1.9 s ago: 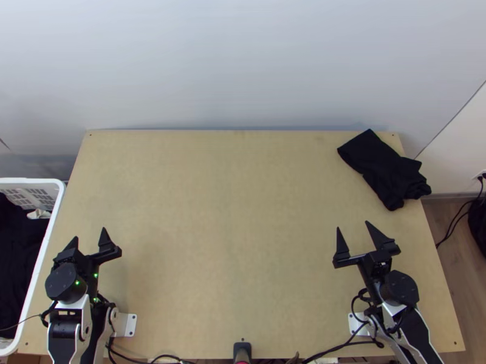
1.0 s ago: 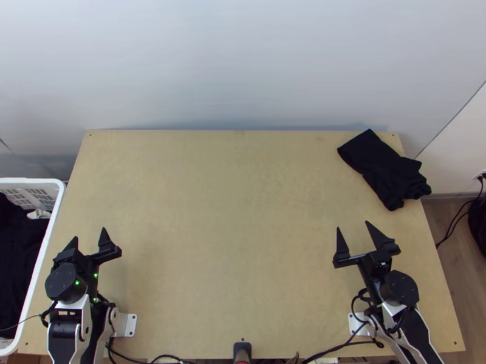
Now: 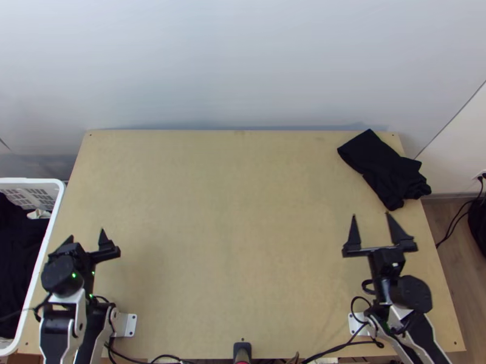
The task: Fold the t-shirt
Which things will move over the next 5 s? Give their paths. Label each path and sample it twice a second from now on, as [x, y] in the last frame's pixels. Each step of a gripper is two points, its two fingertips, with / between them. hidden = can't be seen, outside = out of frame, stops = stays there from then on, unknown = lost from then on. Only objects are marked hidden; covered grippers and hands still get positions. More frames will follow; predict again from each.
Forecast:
black printed t-shirt: [15, 262] [15, 262] [15, 262] [15, 262] [15, 262] [15, 253] [15, 232] [50, 201] [118, 209] [189, 221] [211, 229]
robot's left gripper: [74, 235]/[105, 228] [27, 211]/[59, 196] [4, 227]/[27, 207] [17, 236]/[35, 217] [35, 224]/[35, 223] [18, 209]/[18, 209] outside [81, 97]/[81, 97] [222, 163]/[222, 163] [317, 196]/[317, 196] [298, 188]/[324, 204]
robot's right gripper: [352, 214]/[387, 211] [364, 186]/[403, 186] [371, 173]/[409, 179] [369, 181]/[407, 186] [374, 185]/[411, 191] [374, 189]/[410, 196] [376, 189]/[413, 196] [382, 185]/[419, 194] [386, 185]/[424, 195] [392, 185]/[429, 196] [393, 189]/[430, 201]

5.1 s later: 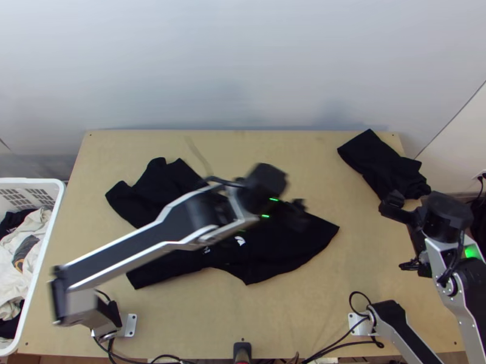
black printed t-shirt: [213, 231] [213, 231] [213, 231] [213, 231] [213, 231] [212, 230] [209, 226] [199, 222] stops
robot's left gripper: [279, 184]/[307, 200] [162, 191]/[187, 198] [124, 222]/[148, 223] [125, 249]/[149, 251] [140, 261]/[150, 262] [144, 257]/[144, 257] [128, 215]/[128, 215] [113, 179]/[113, 179] [112, 174]/[130, 163] [119, 207]/[146, 204] [135, 246]/[160, 252]
robot's right gripper: [392, 189]/[428, 201] [373, 185]/[409, 193] [352, 194]/[386, 196] [332, 209]/[366, 207] [342, 202]/[376, 203] [336, 199]/[370, 198] [312, 214]/[345, 206] [290, 219]/[320, 211] [264, 221]/[293, 214] [234, 231]/[261, 218] [216, 244]/[242, 226]

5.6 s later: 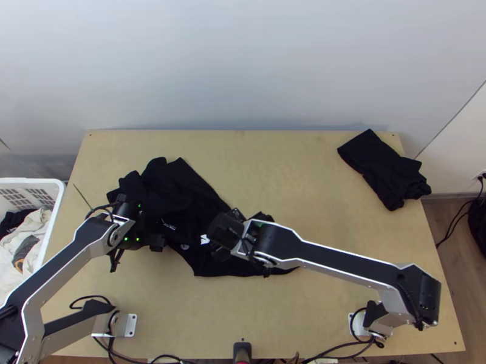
black printed t-shirt: [197, 224] [196, 223] [194, 223] [193, 222] [193, 221] [194, 219] [173, 195] [148, 165] [123, 137] [81, 139] [68, 166]
robot's left gripper: [137, 241]/[162, 244] [147, 236]/[155, 236] [145, 226]/[145, 226] [136, 210]/[136, 210] [139, 200]/[139, 200] [141, 196]/[141, 196] [134, 185]/[134, 185] [83, 114]/[83, 114] [22, 63]/[22, 63] outside outside
robot's right gripper: [221, 238]/[247, 220] [228, 222]/[256, 205] [219, 216]/[248, 200] [188, 248]/[214, 229] [162, 263]/[186, 242] [166, 253]/[181, 240] [184, 229]/[184, 228] [201, 151]/[201, 150] [215, 101]/[216, 101] [176, 90]/[177, 89] [148, 95]/[148, 95]

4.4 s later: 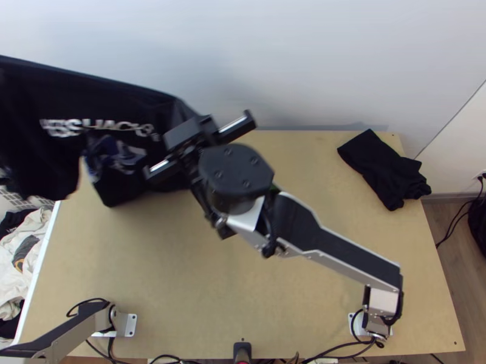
black printed t-shirt: [85, 133] [67, 163] [90, 170] [175, 162] [191, 177] [207, 191] stops
robot's left gripper: outside outside outside [143, 57]/[143, 57] [213, 119]/[215, 119] [216, 142]/[241, 136] [185, 182]/[211, 181] [164, 217]/[190, 220] [148, 253]/[173, 261] [146, 263]/[170, 271] [161, 261]/[168, 262]
robot's right gripper: [187, 89]/[187, 88] [150, 94]/[150, 94] [177, 97]/[178, 97] [257, 120]/[257, 120] [304, 146]/[304, 146] [307, 155]/[333, 157] [324, 160]/[356, 164] [323, 166]/[356, 168] [312, 168]/[345, 169] [309, 170]/[342, 171] [311, 174]/[344, 174]

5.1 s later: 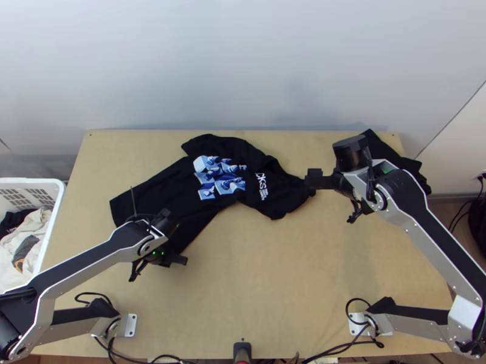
black printed t-shirt: [207, 191] [208, 187] [211, 182] [211, 181] [211, 180] [209, 175] [199, 152] [188, 130] [199, 138] [223, 181] [232, 214]
robot's left gripper: [164, 260]/[165, 260] [158, 230]/[158, 230] [147, 214]/[147, 214] [144, 215]/[144, 215] [140, 214]/[140, 214] [125, 192]/[125, 192] [77, 116]/[77, 116] outside outside outside [73, 145]/[73, 145]
robot's right gripper: [311, 174]/[344, 174] [293, 196]/[323, 192] [262, 226]/[288, 220] [262, 218]/[285, 215] [272, 205]/[274, 205] [289, 185]/[289, 185] [331, 123]/[331, 123] [391, 76]/[391, 76] outside outside [405, 128]/[406, 128]

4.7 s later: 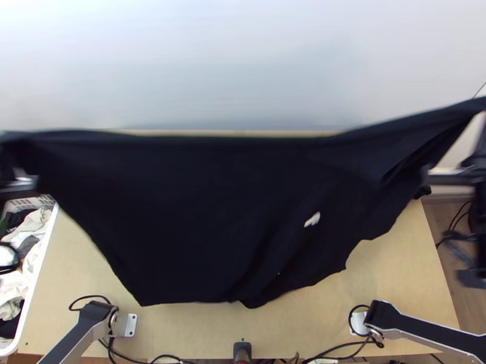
black printed t-shirt: [232, 205] [232, 220] [227, 212] [222, 204] [218, 197] [217, 196] stops
robot's left gripper: [14, 132]/[14, 132] [86, 141]/[86, 141] [100, 127]/[100, 127] [115, 116]/[115, 116] [127, 116]/[127, 116] [126, 116]/[126, 116] [112, 126]/[133, 116] [102, 173]/[127, 166] [112, 230]/[138, 228] [123, 251]/[144, 250] [134, 252]/[144, 251]
robot's right gripper: outside [374, 125]/[375, 125] [337, 121]/[337, 121] [316, 115]/[316, 115] [307, 119]/[307, 119] [301, 122]/[307, 123] [284, 124]/[308, 129] [284, 125]/[313, 128] [311, 128]/[346, 130] [327, 142]/[364, 143] [306, 171]/[340, 167]

